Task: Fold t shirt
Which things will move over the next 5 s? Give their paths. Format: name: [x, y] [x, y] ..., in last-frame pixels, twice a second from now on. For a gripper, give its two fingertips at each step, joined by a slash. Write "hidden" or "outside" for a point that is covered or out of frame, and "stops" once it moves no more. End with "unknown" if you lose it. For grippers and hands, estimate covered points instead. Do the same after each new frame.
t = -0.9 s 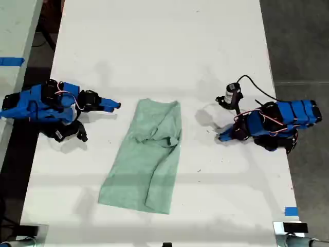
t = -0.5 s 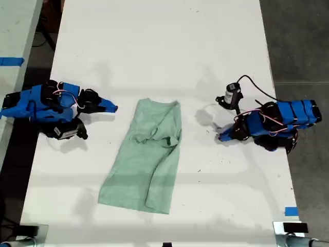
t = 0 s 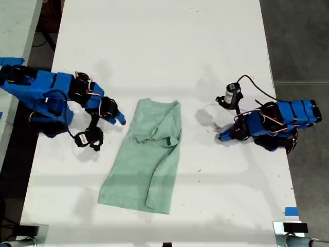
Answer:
mint green t-shirt: [147, 161] [147, 161] [147, 161] [145, 158] [148, 155] [151, 154] [151, 154] [149, 155] stops
robot's left gripper: [119, 121]/[123, 121] [115, 160]/[122, 164] [113, 175]/[121, 181] [120, 171]/[120, 171] [136, 165]/[138, 165] [148, 167]/[153, 170] [145, 172]/[150, 176] [117, 188]/[125, 192] [110, 190]/[119, 194] [123, 186]/[129, 189] [142, 183]/[142, 183]

